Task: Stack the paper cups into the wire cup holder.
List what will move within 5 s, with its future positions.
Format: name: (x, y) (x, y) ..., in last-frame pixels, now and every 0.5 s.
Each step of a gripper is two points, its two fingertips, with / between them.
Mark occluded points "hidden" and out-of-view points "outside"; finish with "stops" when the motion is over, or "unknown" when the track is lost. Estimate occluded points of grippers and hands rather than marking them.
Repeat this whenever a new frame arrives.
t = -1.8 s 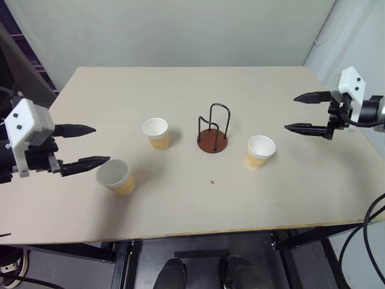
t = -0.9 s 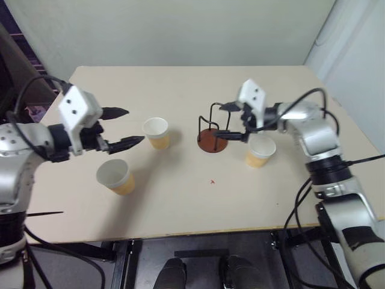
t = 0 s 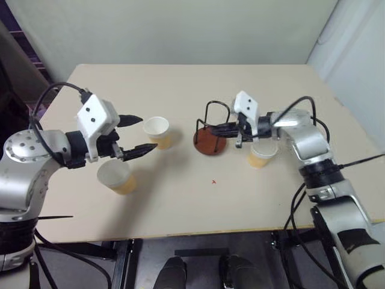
wire cup holder with wooden base: (211, 130) (210, 158) (212, 173) (214, 175) stops
tan and white paper cup: (259, 151) hidden (259, 151) (259, 151) (259, 151) (259, 151) (259, 151) (257, 150) (250, 133) (233, 125) (215, 162)
left gripper: (143, 120)/(158, 144) (156, 147)/(162, 175) (162, 153)/(165, 183) (174, 143)/(180, 173) (177, 136)/(185, 165) (171, 135)/(180, 163) (164, 133)/(174, 161) (165, 136)/(175, 164) (167, 138)/(176, 167) (163, 140)/(171, 169) (158, 142)/(165, 170)
right gripper: (211, 128)/(211, 132) (217, 156)/(217, 162) (232, 156)/(239, 177) (248, 145)/(257, 172) (252, 144)/(259, 168) (253, 139)/(259, 163) (254, 135)/(260, 159) (251, 142)/(254, 162) (251, 133)/(247, 147) (242, 125)/(234, 138) (219, 152)/(222, 166)

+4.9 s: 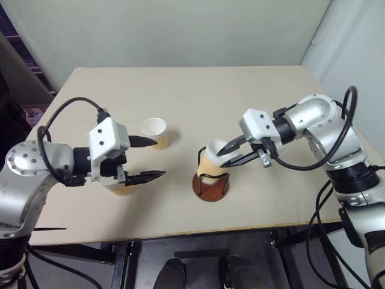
tan and white paper cup: (215, 161) (216, 167) (216, 172) stops
tan and white paper cup: (156, 133) (156, 133) (156, 133) (174, 135) (199, 139) (220, 146) (221, 161) (219, 170) (215, 170) stops
left gripper: (158, 143)/(166, 172) (157, 136)/(160, 163) (156, 130)/(154, 154) (169, 134)/(168, 153) (192, 141)/(192, 154) (212, 151)/(213, 158) (220, 155)/(208, 174) (182, 151)/(168, 180) (115, 159)/(109, 193) (113, 185)/(108, 216) (122, 182)/(119, 205)
right gripper: (217, 155)/(220, 167) (228, 139)/(231, 161) (240, 124)/(242, 156) (252, 118)/(252, 153) (268, 116)/(266, 151) (282, 116)/(279, 151) (282, 119)/(278, 153) (265, 124)/(263, 157) (231, 133)/(235, 167) (222, 141)/(227, 174) (226, 141)/(229, 175)

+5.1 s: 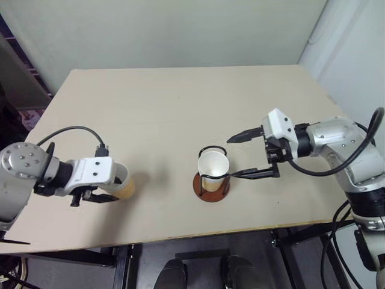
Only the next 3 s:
tan and white paper cup: (117, 181) (162, 151) (212, 134) (217, 153) (222, 168) (218, 167) (216, 167)
left gripper: (122, 183)/(120, 199) (157, 153)/(160, 167) (199, 136)/(205, 149) (211, 146)/(205, 164) (224, 143)/(208, 174) (173, 161)/(170, 188) (142, 169)/(147, 196)
right gripper: (226, 142)/(229, 175) (272, 130)/(271, 163) (309, 125)/(305, 157) (309, 125)/(303, 158) (305, 124)/(298, 157) (293, 135)/(289, 160) (285, 141)/(282, 163)

